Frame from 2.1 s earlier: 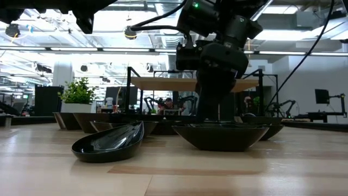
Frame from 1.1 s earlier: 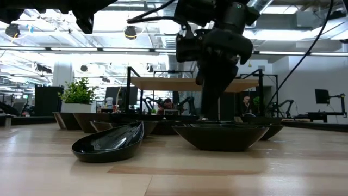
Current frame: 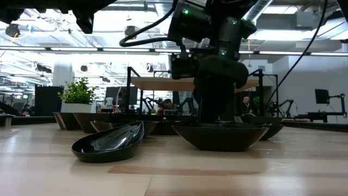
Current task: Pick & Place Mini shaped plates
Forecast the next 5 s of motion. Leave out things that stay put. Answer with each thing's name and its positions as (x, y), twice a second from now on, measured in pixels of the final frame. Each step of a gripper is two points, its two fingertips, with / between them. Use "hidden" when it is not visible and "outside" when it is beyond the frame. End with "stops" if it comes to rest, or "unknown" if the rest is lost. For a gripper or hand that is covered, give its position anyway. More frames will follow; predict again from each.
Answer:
robot's left gripper: (115, 31)/(111, 25) (96, 59)/(91, 56) (77, 77)/(72, 73) (78, 81)/(72, 78) stops
robot's right gripper: (201, 139)/(199, 137) (204, 138)/(201, 136) (201, 136)/(199, 134) (200, 129)/(198, 128) (198, 127)/(197, 126) (195, 119)/(195, 119) (199, 120)/(199, 120) (197, 118)/(193, 115) (195, 121)/(191, 118) (208, 104)/(205, 100) (206, 81)/(204, 77)

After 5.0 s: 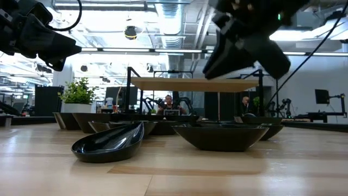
black oval dish: (248, 132) (239, 132) stops
robot's left gripper: (78, 79)/(73, 76) (78, 77)/(73, 74) (78, 76)/(73, 73) (79, 75)/(73, 72) (79, 74)/(74, 70) (79, 74)/(74, 70) (79, 72)/(74, 68) (79, 71)/(74, 67) stops
robot's right gripper: (206, 81)/(204, 77) (213, 117)/(209, 109) (204, 84)/(200, 77) (193, 93)/(188, 88) (185, 104)/(181, 99) (194, 113)/(189, 108) (191, 119)/(186, 114) (194, 121)/(188, 117) (193, 125)/(188, 121) (192, 124)/(187, 120) (190, 123)/(189, 122)

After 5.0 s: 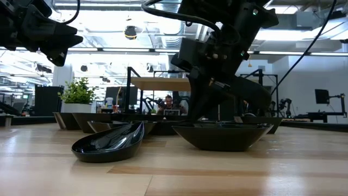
small black teardrop plate: (173, 122) (171, 122) (173, 120) (175, 118) (176, 99) (188, 80) (205, 62) (220, 49) (228, 59) (234, 68) (238, 71)
robot's left gripper: (79, 69)/(74, 65) (79, 68)/(74, 64) (79, 67)/(74, 63) (79, 67)/(74, 63) (79, 67)/(74, 63) (80, 64)/(74, 60) (80, 63)/(74, 58) stops
robot's right gripper: (190, 123)/(189, 122) (190, 122)/(189, 122) (191, 116)/(191, 116) (192, 112)/(192, 112) (196, 93)/(196, 93) (209, 66)/(209, 66) (224, 48)/(224, 48) (237, 41)/(237, 41) (244, 46)/(244, 46) (246, 61)/(246, 61) (250, 62)/(250, 62)

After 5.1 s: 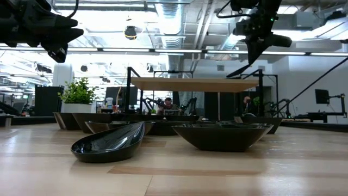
robot's right gripper: (250, 62)/(250, 62) (250, 62)/(250, 62) (250, 62)/(250, 62) (251, 63)/(251, 63) (251, 63)/(250, 63) (252, 63)/(251, 62) (250, 62)/(249, 62) (250, 54)/(250, 53) (247, 37)/(247, 37) (259, 58)/(259, 58) (263, 55)/(263, 55)

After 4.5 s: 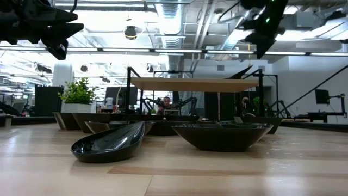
small black teardrop plate: (239, 73) (239, 73) (239, 73) (238, 73) (236, 73) (235, 73) (235, 73) (235, 73) (235, 73) (232, 76) (229, 75)
robot's right gripper: (259, 58)/(259, 58) (263, 55)/(263, 55) (261, 65)/(261, 65) (260, 64)/(260, 64) (255, 63)/(255, 63) (255, 62)/(255, 62) (254, 62)/(254, 62) (263, 53)/(263, 53) (253, 61)/(253, 61) (250, 61)/(250, 61) (244, 60)/(244, 60)

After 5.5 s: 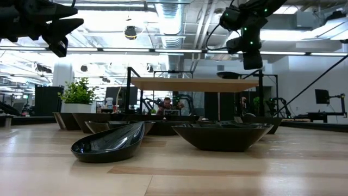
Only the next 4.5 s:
robot's right gripper: (249, 60)/(249, 60) (222, 44)/(222, 44) (224, 51)/(223, 51) (213, 62)/(213, 62) (219, 64)/(219, 63) (221, 71)/(221, 70) (219, 69)/(218, 67) (221, 70)/(221, 68) (228, 72)/(227, 70) (232, 72)/(231, 70)

